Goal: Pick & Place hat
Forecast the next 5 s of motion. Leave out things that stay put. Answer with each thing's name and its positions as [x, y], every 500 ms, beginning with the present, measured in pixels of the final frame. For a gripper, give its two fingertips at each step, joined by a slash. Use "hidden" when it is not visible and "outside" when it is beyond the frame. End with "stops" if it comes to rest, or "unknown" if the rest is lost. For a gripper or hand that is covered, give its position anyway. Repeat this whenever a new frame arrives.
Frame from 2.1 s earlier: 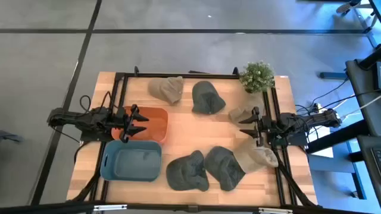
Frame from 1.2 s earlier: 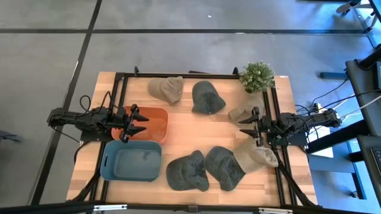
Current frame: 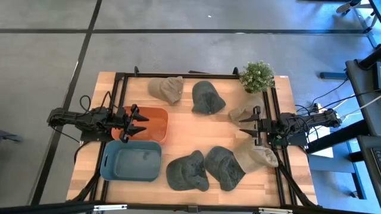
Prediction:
robot's left gripper: [149, 121]/[147, 129] [149, 121]/[146, 129] [149, 121]/[146, 129] [149, 120]/[146, 128] [148, 107]/[147, 113] [162, 96]/[164, 104] [165, 88]/[167, 95] [169, 102]/[168, 109] [170, 108]/[168, 116] [192, 114]/[191, 120] [180, 109]/[178, 115]
robot's right gripper: [239, 129]/[239, 121] [240, 125]/[239, 120] [242, 113]/[242, 109] [242, 113]/[242, 109] [241, 109]/[242, 106] [243, 104]/[245, 102] stops

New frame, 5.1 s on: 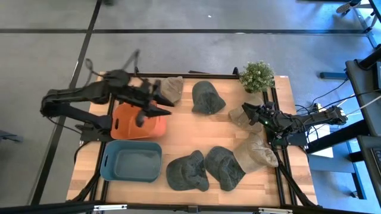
orange plastic bin: [139, 121] [144, 122] stops
beige cap: [167, 89] [167, 89] [167, 89] [167, 89] [167, 89] [167, 89] [166, 89] [166, 89] [167, 89] [184, 72] [176, 74]
robot's left gripper: [173, 106]/[170, 113] [138, 98]/[133, 106] [158, 96]/[157, 103] [181, 84]/[182, 89] [184, 78]/[185, 83] [182, 87]/[182, 92] [180, 92]/[180, 96] [179, 94]/[179, 96] [181, 87]/[181, 88] [182, 64]/[183, 65] [168, 63]/[168, 64]
robot's right gripper: [242, 105]/[244, 103] [242, 106]/[244, 104] [242, 106]/[244, 104] [242, 105]/[245, 103] [244, 104]/[247, 102] [245, 102]/[248, 101] stops

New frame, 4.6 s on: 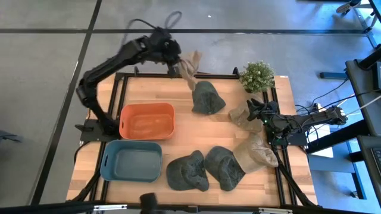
beige cap: [189, 68] [173, 76] [160, 106] [163, 105] [165, 108] [165, 116] stops
robot's left gripper: [180, 60]/[181, 61] [164, 66]/[165, 67] [155, 95]/[155, 96] [162, 102]/[162, 104] [158, 96]/[158, 97] [160, 105]/[161, 106] [164, 109]/[165, 111] [164, 109]/[166, 112] [164, 108]/[167, 114] [174, 108]/[176, 115] [182, 112]/[184, 118]

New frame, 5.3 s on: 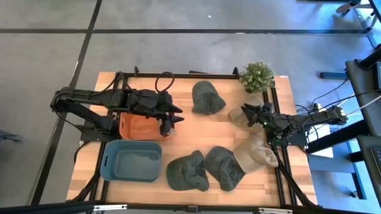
dark grey cap: [188, 172] [188, 172] [188, 172] [188, 172] [187, 173] [186, 173] [186, 173] [186, 167] [186, 161] [185, 170] [186, 175]
robot's left gripper: [182, 112]/[184, 119] [181, 113]/[182, 120] [177, 115]/[178, 122] [175, 125]/[175, 131] [174, 128]/[174, 135] [175, 128]/[174, 135] [175, 128]/[174, 135] [179, 128]/[179, 134] [188, 138]/[189, 144] [189, 148]/[188, 154] [187, 152]/[184, 157]
robot's right gripper: [241, 107]/[244, 104] [233, 120]/[233, 113] [219, 158]/[220, 151] [207, 185]/[208, 177] [203, 189]/[205, 181] [200, 189]/[201, 182] [201, 185]/[201, 184] [205, 165]/[205, 164] [196, 152]/[196, 152] [193, 158]/[193, 158] [193, 167]/[193, 166]

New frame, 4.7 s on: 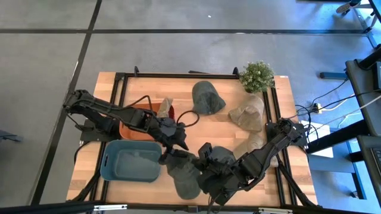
dark grey cap: [185, 174] [187, 177] [187, 177] [187, 176] [188, 175] [173, 156] [159, 167] [145, 161] [140, 167] [142, 165] [144, 162]
robot's left gripper: [188, 150]/[186, 157] [187, 156]/[183, 161] [188, 154]/[185, 159] [186, 156]/[184, 159] [184, 159]/[184, 159] [164, 162]/[163, 163] [139, 163]/[138, 164] [129, 154]/[127, 155] [132, 163]/[131, 163] [136, 161]/[135, 161] [137, 158]/[136, 158]
robot's right gripper: [193, 163]/[193, 163] [193, 167]/[193, 166] [194, 166]/[193, 165] [193, 164]/[193, 164] [194, 168]/[193, 165] [195, 169]/[194, 160] [196, 160]/[195, 151] [190, 144]/[191, 135] [187, 138]/[191, 129] [188, 140]/[191, 131] [185, 141]/[188, 132]

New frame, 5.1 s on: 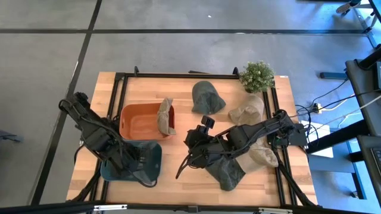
robot's left gripper: [139, 157]/[138, 156] [147, 155]/[145, 155] [149, 156]/[146, 157] [153, 148]/[149, 150] [159, 119]/[156, 126] [164, 122]/[162, 129] [168, 125]/[166, 131] [175, 128]/[174, 134] stops
robot's right gripper: [184, 141]/[188, 132] [185, 141]/[188, 133] [185, 142]/[188, 134] [185, 142]/[189, 134] [203, 137]/[207, 129] [195, 163]/[196, 155] [228, 178]/[230, 172] [235, 180]/[238, 174] [237, 182]/[239, 177] [237, 186]/[237, 182] [242, 178]/[241, 174]

